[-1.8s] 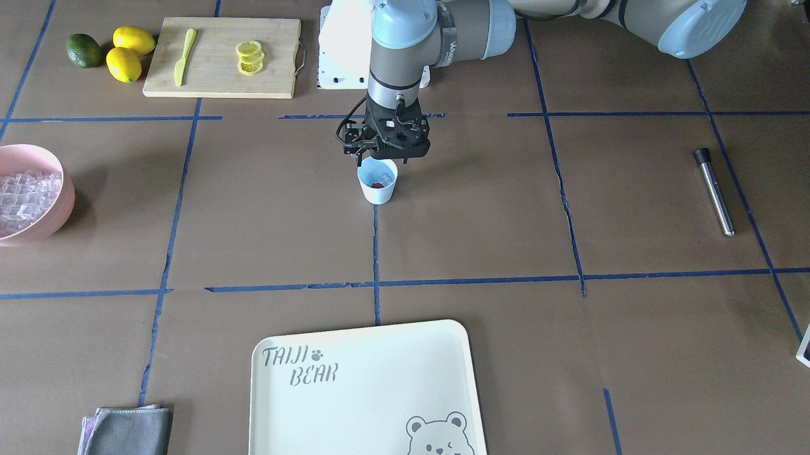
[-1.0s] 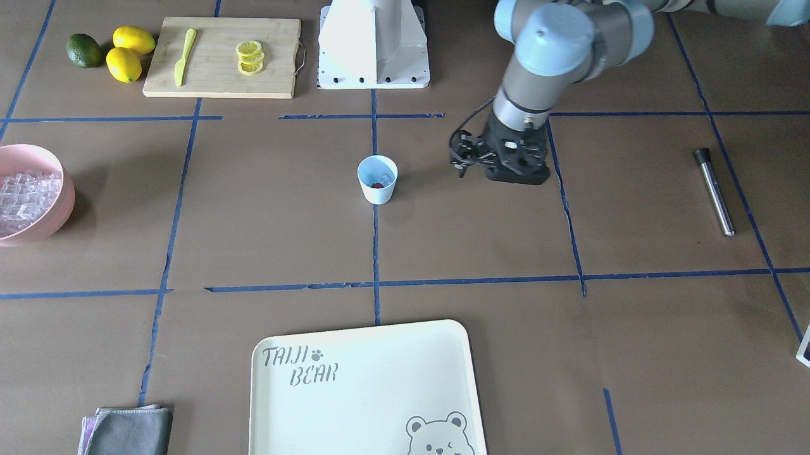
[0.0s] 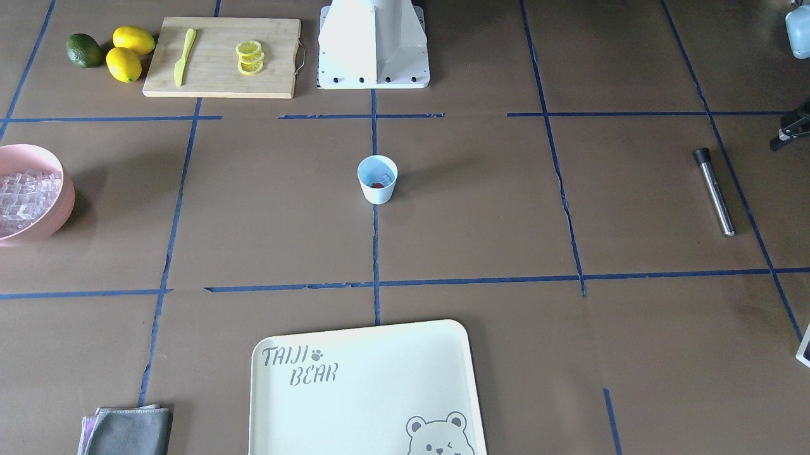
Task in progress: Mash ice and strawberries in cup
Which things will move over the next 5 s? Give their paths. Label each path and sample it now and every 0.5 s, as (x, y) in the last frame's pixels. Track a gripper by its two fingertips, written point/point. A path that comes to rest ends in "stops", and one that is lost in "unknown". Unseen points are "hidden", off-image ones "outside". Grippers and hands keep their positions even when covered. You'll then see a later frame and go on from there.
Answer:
steel muddler with black tip: (714, 191) (714, 191) (714, 191) (714, 191) (714, 191) (714, 191) (711, 193) (708, 196) (691, 206) (634, 202) (544, 178)
robot's left gripper: outside/(774, 147) outside/(786, 155) (804, 184)/(761, 181) (767, 198)/(725, 197) (753, 208)/(712, 206) (747, 212)/(706, 210) (729, 217)/(713, 216) (722, 219)/(709, 218) (694, 238)/(680, 232) (627, 238)/(612, 227) (526, 203)/(513, 187)

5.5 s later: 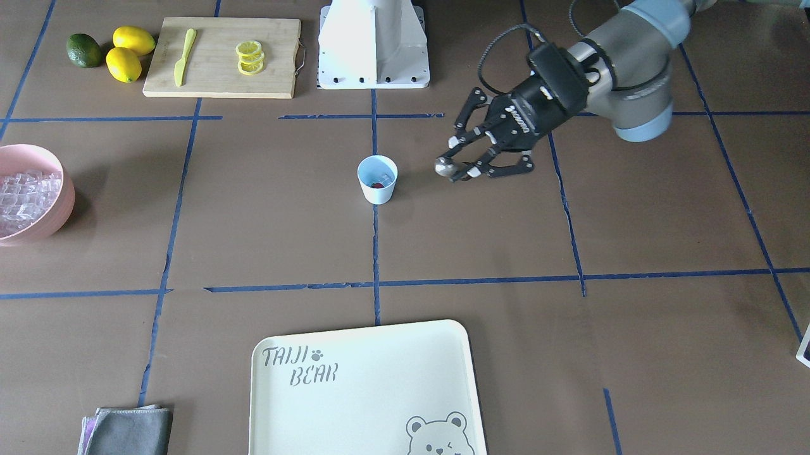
steel muddler with black tip: (452, 153) (398, 131) (370, 133) (362, 146) (362, 147) (361, 137) (359, 128) (366, 122) (435, 142) (504, 162) (573, 180)
robot's left gripper: (396, 152)/(387, 137) (361, 118)/(353, 105) (353, 124)/(346, 112) (351, 143)/(344, 131) (351, 139)/(344, 127) (353, 139)/(347, 127) (350, 129)/(344, 117) (349, 119)/(340, 105) (382, 158)/(372, 146) (470, 196)/(457, 187) (587, 206)/(570, 199)

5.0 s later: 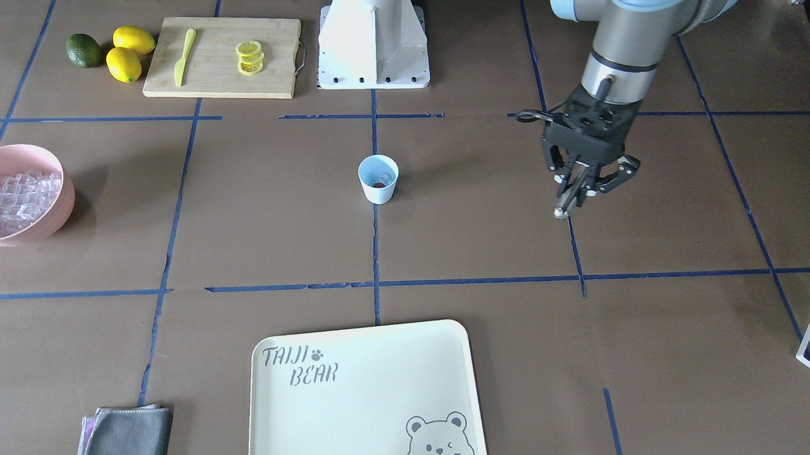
steel muddler with black tip: (567, 181) (637, 177) (707, 173) (738, 176) (734, 187) (730, 196) (725, 199) stops
robot's left gripper: (575, 205)/(559, 198) (695, 202)/(677, 199) (742, 194)/(725, 192) (753, 211)/(738, 210) (752, 220)/(739, 221) (741, 220)/(727, 221) (753, 216)/(712, 216) (771, 213)/(727, 208) outside outside outside

